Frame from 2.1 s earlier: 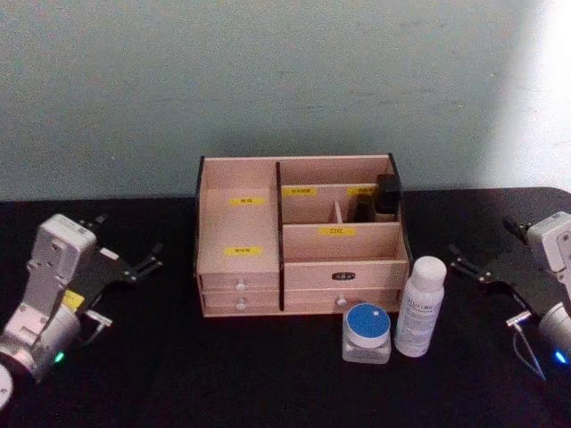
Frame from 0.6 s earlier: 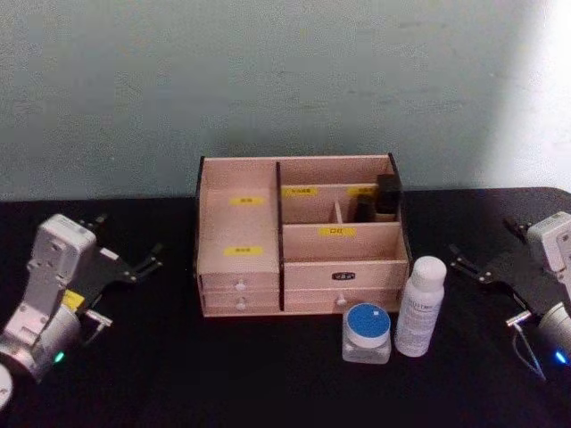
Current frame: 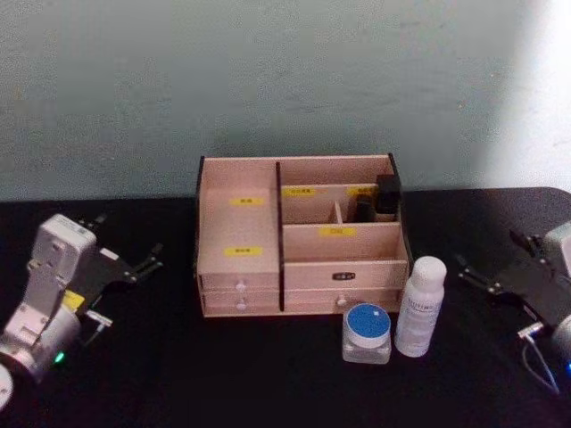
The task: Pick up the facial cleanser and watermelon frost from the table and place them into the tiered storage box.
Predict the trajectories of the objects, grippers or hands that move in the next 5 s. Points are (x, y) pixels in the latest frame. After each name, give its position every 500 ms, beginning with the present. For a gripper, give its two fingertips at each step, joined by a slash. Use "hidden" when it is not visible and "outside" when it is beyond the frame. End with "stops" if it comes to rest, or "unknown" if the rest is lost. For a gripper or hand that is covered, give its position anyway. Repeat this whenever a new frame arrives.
white facial cleanser bottle: (420, 308) (420, 308) (420, 308) (420, 308) (420, 308) (420, 308) (420, 308) (426, 303) (436, 295) (433, 274) (409, 234)
robot's right gripper: (462, 257)/(514, 230) (466, 290)/(514, 260) (450, 331)/(490, 291) (425, 328)/(463, 290) (409, 314)/(448, 279) (399, 308)/(437, 273) (400, 306)/(436, 273) (407, 299)/(430, 278) (415, 294)/(439, 273) (435, 264)/(460, 242) (418, 208)/(443, 187)

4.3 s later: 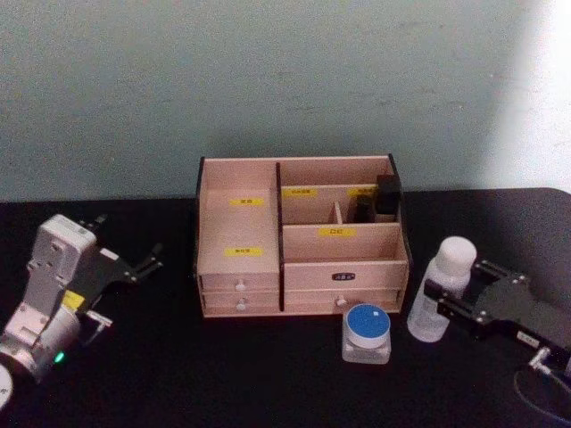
white facial cleanser bottle: (443, 290) (418, 250) (394, 210) (369, 175) (346, 164) (336, 166) (331, 172) (327, 178) (323, 185) (322, 193) (319, 198)
robot's right gripper: (431, 279)/(455, 258) (429, 228)/(454, 207) (393, 182)/(418, 163) (357, 160)/(380, 143) (333, 151)/(355, 134) (325, 154)/(347, 137) (321, 156)/(343, 140) (315, 161)/(336, 145) (312, 173)/(333, 157) (310, 182)/(331, 166) (309, 183)/(332, 165)

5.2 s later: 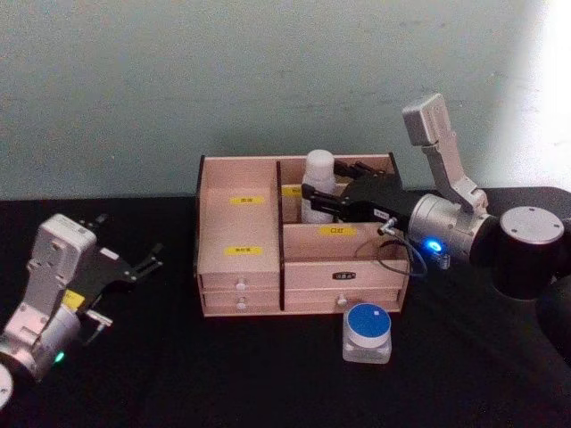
robot's right gripper: (306, 185)/(336, 163) (304, 188)/(340, 161) (314, 176)/(351, 147) (347, 208)/(383, 174) (367, 291)/(398, 250) (369, 328)/(400, 286) (367, 339)/(396, 297) (360, 343)/(388, 300) stops

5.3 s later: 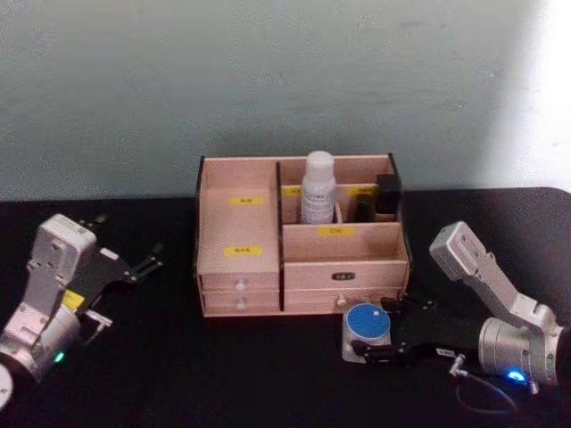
clear jar with blue lid: (367, 333) (367, 333) (367, 333) (367, 333) (367, 320) (368, 299) (345, 253) (307, 224) (273, 206) (252, 199) (245, 206)
robot's right gripper: (356, 342)/(384, 300) (357, 338)/(381, 303) (359, 335)/(378, 306) (359, 335)/(378, 306) (362, 328)/(382, 298) (363, 301)/(383, 268) (341, 253)/(362, 221) (299, 225)/(320, 194) (264, 204)/(285, 175) (243, 199)/(264, 171) (234, 206)/(255, 178)

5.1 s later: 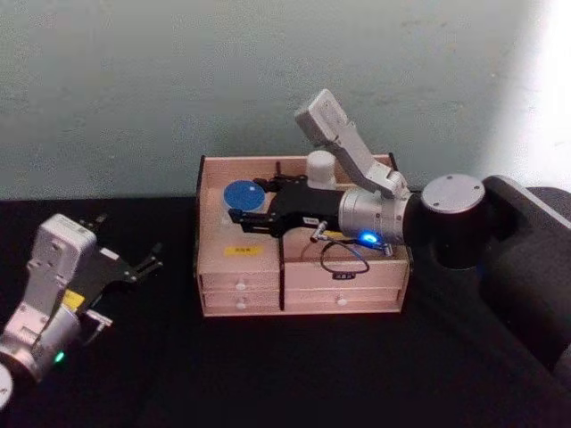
robot's right gripper: (234, 209)/(255, 182) (238, 213)/(261, 189) (237, 213)/(260, 189) (236, 216)/(262, 188) (234, 219)/(265, 185) (235, 196)/(269, 162) (291, 157)/(331, 125) (386, 142)/(436, 121) (432, 171)/(485, 160) (436, 203)/(487, 195) (435, 203)/(487, 195)

